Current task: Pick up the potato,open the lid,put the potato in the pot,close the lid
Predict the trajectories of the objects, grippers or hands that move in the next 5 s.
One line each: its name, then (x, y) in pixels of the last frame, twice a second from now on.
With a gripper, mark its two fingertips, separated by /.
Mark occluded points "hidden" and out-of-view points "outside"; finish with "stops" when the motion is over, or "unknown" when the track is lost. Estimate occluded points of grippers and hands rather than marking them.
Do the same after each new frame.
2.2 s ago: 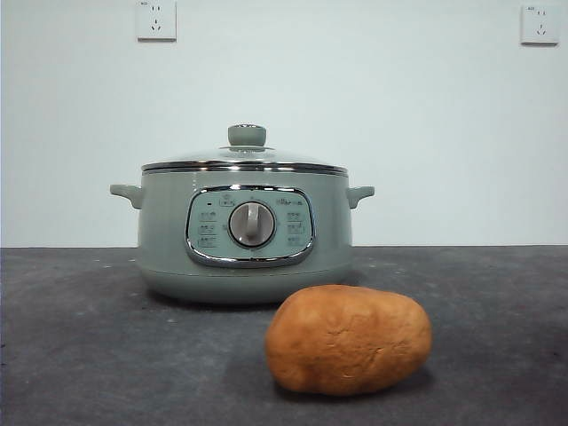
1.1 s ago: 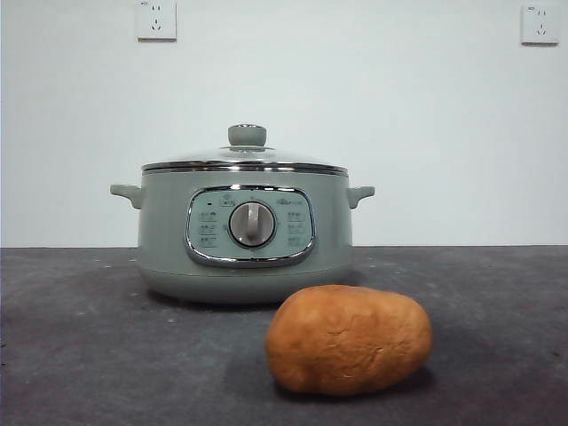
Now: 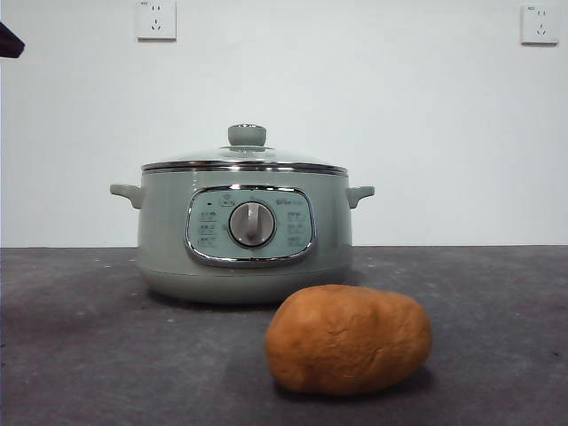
orange-brown potato: (349, 340) (349, 340) (349, 340) (349, 340) (365, 326) (381, 201) (430, 41) hidden hidden hidden (382, 7)
glass lid with green knob: (245, 154) (245, 154) (245, 154) (245, 154) (245, 154) (245, 154) (245, 154) (245, 154) (245, 154) (245, 154) (227, 122)
left gripper: (21, 51)/(9, 0) (26, 77)/(0, 18) (30, 95)/(0, 42) (32, 107)/(0, 58) (38, 91)/(7, 34) (89, 53)/(90, 0) (175, 83)/(207, 55) (217, 126)/(267, 112) (223, 140)/(277, 132) (227, 140)/(268, 137) (213, 100)/(246, 99)
right gripper: outside (431, 70)/(474, 132) (346, 204)/(398, 220) (315, 338)/(358, 300) (331, 359)/(370, 321) (345, 215)/(384, 202) outside outside outside outside outside

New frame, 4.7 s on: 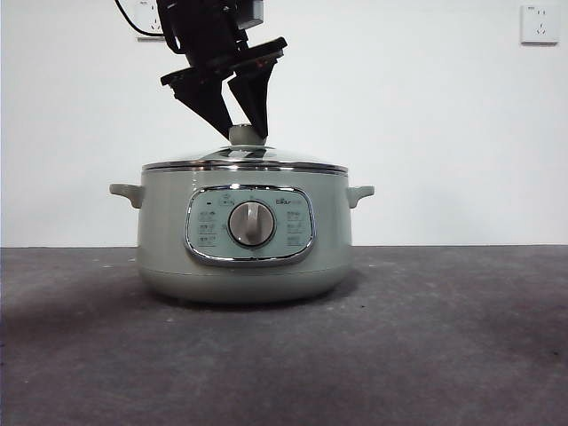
orange-brown potato: hidden (379, 9) (252, 102) hidden hidden hidden hidden hidden hidden hidden hidden
glass lid with green knob: (245, 154) (214, 103) (111, 103) (96, 103) (101, 102) (151, 104) (221, 96) (234, 117) (238, 148) (243, 152) (246, 154)
left gripper: (231, 138)/(264, 138) (200, 77)/(233, 76) (103, 79)/(136, 79) (86, 79)/(117, 80) (91, 78)/(124, 78) (136, 75)/(171, 75) (207, 63)/(239, 63) (220, 87)/(254, 86) (224, 127)/(260, 128) (228, 134)/(263, 135) (230, 139)/(269, 138)
right gripper: outside outside (219, 103)/(285, 108) (206, 195)/(265, 199) (206, 193)/(291, 202) outside outside outside outside outside outside

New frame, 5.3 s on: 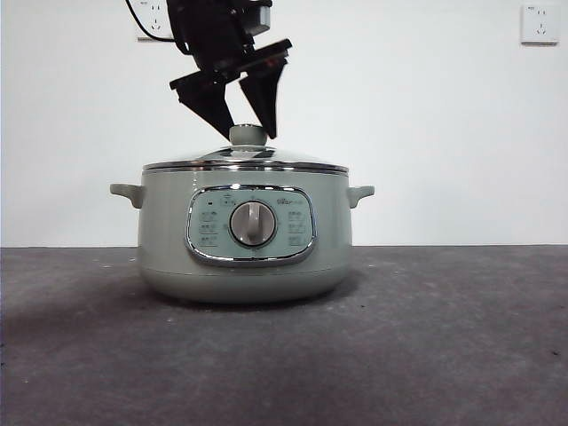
left gripper: (231, 140)/(273, 138) (187, 22)/(224, 6) outside outside outside outside outside outside outside outside outside

